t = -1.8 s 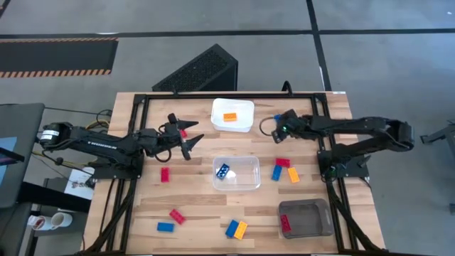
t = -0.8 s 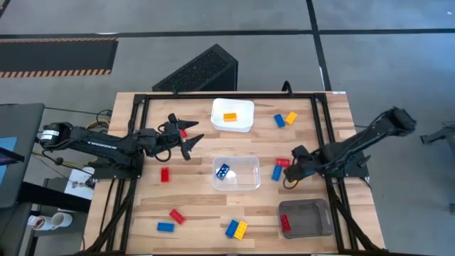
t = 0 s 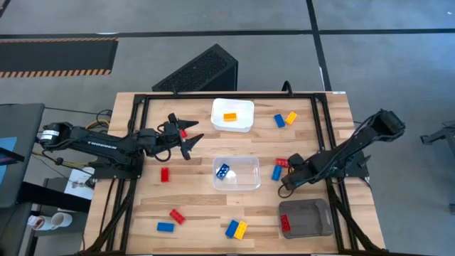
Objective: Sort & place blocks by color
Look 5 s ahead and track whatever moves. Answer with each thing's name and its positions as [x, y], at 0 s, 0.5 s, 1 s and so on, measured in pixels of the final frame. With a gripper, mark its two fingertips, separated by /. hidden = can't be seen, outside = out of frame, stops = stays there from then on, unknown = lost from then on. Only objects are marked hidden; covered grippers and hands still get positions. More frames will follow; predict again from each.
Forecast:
yellow block: [293, 174] [279, 151] [262, 125] [247, 109] [238, 114] [229, 118] [223, 121] stops
robot's right gripper: [292, 178]/[298, 175] [281, 159]/[285, 157] [255, 122]/[258, 119] [243, 110]/[247, 108] [235, 113]/[240, 110] [235, 116]/[240, 111] [236, 127]/[240, 121] [238, 132]/[243, 126] stops

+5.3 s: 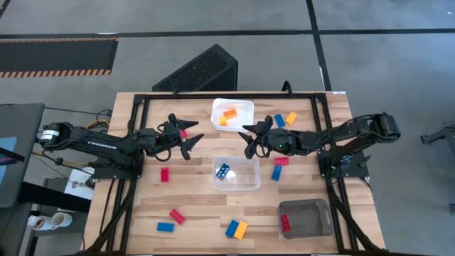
robot's left gripper: [199, 123]/[204, 134] [199, 123]/[204, 134] [199, 123]/[204, 134] [199, 123]/[204, 134] [199, 123]/[204, 134] [200, 124]/[204, 135] [200, 125]/[204, 135] [200, 128]/[204, 137] [200, 129]/[204, 137] [201, 140]/[204, 149] [195, 145]/[199, 153]
robot's right gripper: [239, 133]/[243, 127] [236, 140]/[239, 133] [238, 139]/[240, 134] [247, 134]/[248, 130] [247, 133]/[248, 130] [247, 133]/[248, 130] [247, 130]/[249, 127] [246, 137]/[248, 134] [245, 150]/[246, 146] [235, 135]/[237, 131] [234, 137]/[235, 133]

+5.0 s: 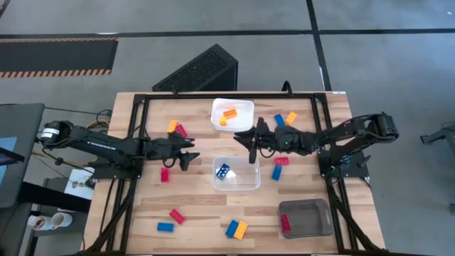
robot's left gripper: [195, 145]/[199, 153] [183, 136]/[190, 144] [174, 122]/[183, 130] [173, 122]/[181, 129] [179, 117]/[186, 125] [180, 129]/[187, 136] [176, 149]/[181, 156] [168, 166]/[171, 172] [160, 161]/[166, 168] [156, 165]/[166, 174] [163, 171]/[170, 179]
robot's right gripper: [234, 137]/[235, 133] [233, 145]/[234, 141] [233, 151]/[234, 146] [234, 151]/[234, 147] [240, 155]/[240, 150] [255, 154]/[256, 150] [254, 155]/[255, 150] [258, 162]/[258, 157] [266, 165]/[266, 160] [261, 160]/[262, 155] [261, 159]/[262, 154]

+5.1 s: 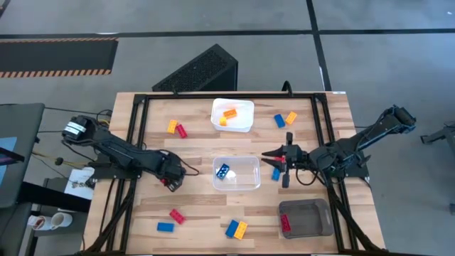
red block: [165, 179] [200, 166] [205, 163] [210, 161] [213, 159] [215, 159] [226, 167] [252, 187] [277, 207] [292, 219] [293, 220]
robot's left gripper: [165, 173]/[171, 179] [202, 162]/[204, 167] [225, 159]/[225, 165] [215, 152]/[215, 157] [217, 157]/[216, 163] [216, 159]/[216, 166] [214, 146]/[214, 158] [212, 147]/[212, 163] [212, 156]/[210, 172] [212, 156]/[211, 172] [194, 144]/[194, 160]
robot's right gripper: [261, 158]/[262, 153] [261, 151]/[262, 146] [242, 151]/[243, 146] [230, 163]/[231, 151] [211, 171]/[211, 158] [211, 171]/[210, 163] [226, 160]/[227, 156] [269, 200]/[270, 195] [299, 222]/[302, 217] [295, 221]/[302, 210] [282, 190]/[288, 180]

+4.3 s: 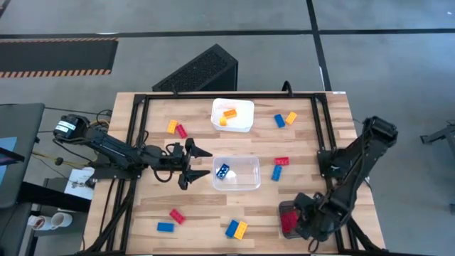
blue block: [277, 173] [277, 173] [277, 173] [277, 173] hidden [277, 173] hidden hidden hidden [251, 216] [251, 216]
robot's left gripper: [212, 156]/[211, 171] [207, 153]/[205, 169] [184, 141]/[184, 154] stops
robot's right gripper: [298, 224]/[305, 214] [282, 203]/[289, 193] [276, 172]/[285, 163] [269, 168]/[280, 162] [278, 171]/[289, 166] [272, 172]/[283, 170] [274, 172]/[284, 168] [279, 175]/[279, 174] [270, 181]/[274, 176] [248, 211]/[249, 202] [252, 221]/[254, 210]

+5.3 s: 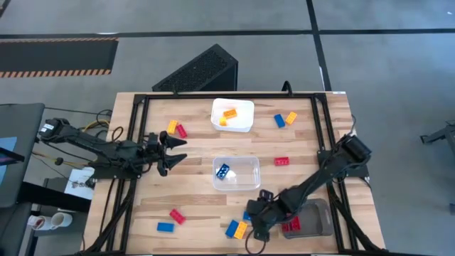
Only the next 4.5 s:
blue block: [251, 216] [251, 216] [250, 218] [245, 216] [241, 214] [243, 210] [243, 210] [243, 210] [246, 210] [243, 206]
yellow block: [240, 230] [240, 230] [240, 230] [238, 236] [237, 241] stops
robot's right gripper: [253, 227]/[255, 212] [255, 226]/[258, 210] [258, 217]/[259, 211] [257, 214]/[258, 211] [244, 223]/[248, 208] [247, 215]/[253, 202] [246, 217]/[251, 203] [247, 216]/[251, 205] [251, 216]/[252, 211] [248, 210]/[249, 203]

